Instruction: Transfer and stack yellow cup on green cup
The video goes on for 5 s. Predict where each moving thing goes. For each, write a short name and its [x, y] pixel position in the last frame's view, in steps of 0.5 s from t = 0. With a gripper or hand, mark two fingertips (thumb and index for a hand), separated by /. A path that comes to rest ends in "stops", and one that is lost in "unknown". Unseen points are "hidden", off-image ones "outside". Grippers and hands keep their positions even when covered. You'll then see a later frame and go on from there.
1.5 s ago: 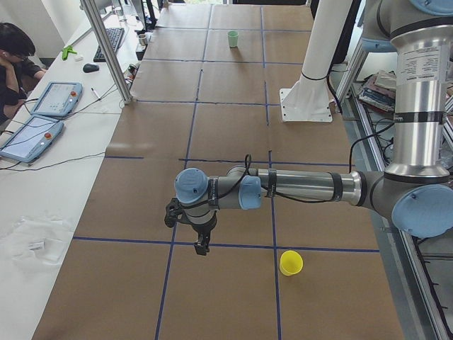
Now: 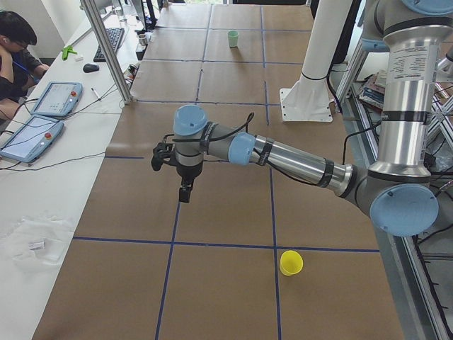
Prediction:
yellow cup: [291, 263] [291, 263] [291, 263] [291, 263] [291, 263] [291, 263] [291, 263] [290, 264] [290, 265] [290, 266] [289, 279]
hand on the left: [6, 50]/[1, 45] outside outside outside [6, 62]/[2, 57] stops
robot's left gripper: [191, 196]/[195, 175] [217, 184]/[212, 168] [242, 191]/[227, 180] [270, 203]/[248, 196] [284, 215]/[262, 209] [292, 237]/[271, 230] [296, 254]/[274, 246] [297, 263]/[275, 255] [298, 272]/[275, 264] [297, 281]/[274, 272] [293, 291]/[276, 284]

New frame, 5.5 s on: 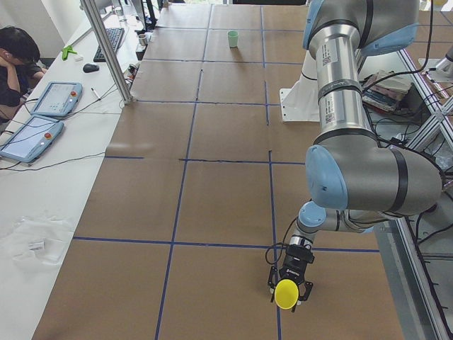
yellow cup: [287, 294] [273, 302] [223, 271] [172, 240] [141, 188] [132, 132] [148, 92] [162, 74] [174, 69] [185, 64] [190, 65]
robot's left gripper: [291, 312]/[272, 303] [275, 322]/[257, 311] [235, 301]/[218, 290] [177, 266]/[164, 255] [137, 209]/[134, 195] [123, 138]/[128, 127] [144, 92]/[150, 84] [165, 76]/[168, 68] [174, 71]/[176, 63] [182, 74]/[183, 66] [189, 74]/[190, 67]
robot's right gripper: [239, 4]/outside [239, 4]/outside [239, 5]/outside [239, 5]/outside [239, 5]/[237, 0] [239, 5]/outside [235, 3]/outside [227, 4]/[226, 1] [215, 12]/[215, 9] [205, 21]/[206, 16] [184, 35]/[188, 28]

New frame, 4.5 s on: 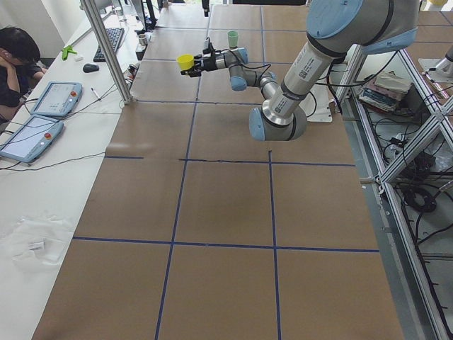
yellow cup: [186, 64] [191, 65] [195, 66] [195, 66] [195, 66] [195, 66] [195, 66] [195, 67] [191, 62] [186, 58] [182, 51]
robot's left gripper: [182, 74]/[184, 66] [189, 74]/[191, 67] [190, 75]/[192, 68] [190, 75]/[191, 68] [190, 75]/[191, 68] [190, 76]/[191, 68] [190, 76]/[191, 68] [190, 75]/[191, 68] [190, 76]/[191, 68] [191, 78]/[193, 68] [191, 81]/[193, 71]
robot's right gripper: [204, 21]/[205, 17] [183, 36]/[187, 29] [184, 53]/[187, 44] [190, 60]/[192, 50] [194, 63]/[195, 54] [195, 65]/[196, 58] [195, 65]/[196, 60] [196, 64]/[196, 61] [196, 63]/[196, 63] [194, 61]/[194, 61] [179, 46]/[179, 46]

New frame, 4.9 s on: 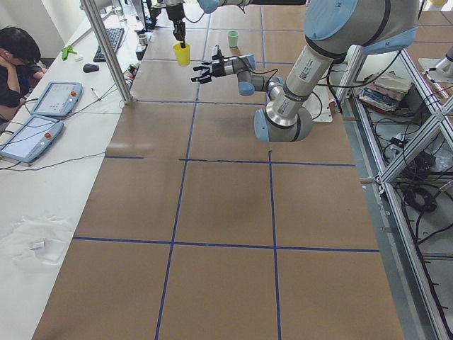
yellow cup: [182, 55] [182, 41] [182, 28] [192, 22] [207, 19] [222, 16] [227, 20] [231, 24] [233, 27] [233, 31] [233, 35]
robot's left gripper: [191, 81]/[193, 71] [189, 83]/[191, 74] [171, 87]/[175, 78] [154, 102]/[161, 92] [151, 120]/[161, 110] [159, 139]/[170, 127] [164, 149]/[174, 135] [165, 146]/[174, 132] [165, 146]/[174, 132] [166, 144]/[175, 130] [167, 151]/[176, 136]
robot's right gripper: [184, 51]/[184, 50] [172, 33]/[172, 33] [179, 25]/[179, 25] [193, 15]/[193, 15] [208, 12]/[208, 12] [223, 14]/[223, 14] [228, 17]/[228, 17] [231, 22]/[231, 22] [233, 23]/[233, 23] [234, 25]/[232, 21] [233, 14]/[231, 8]

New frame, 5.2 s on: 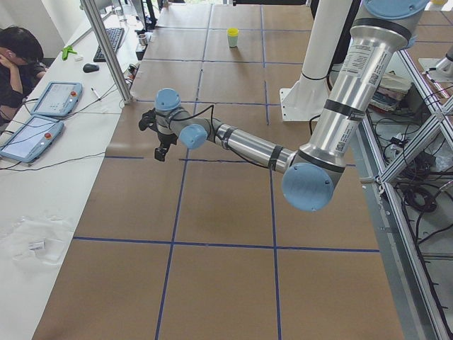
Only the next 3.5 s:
robot's left gripper: [163, 160]/[174, 145] [153, 194]/[167, 176] [176, 242]/[187, 218] [207, 260]/[214, 234] [212, 265]/[218, 239] stops

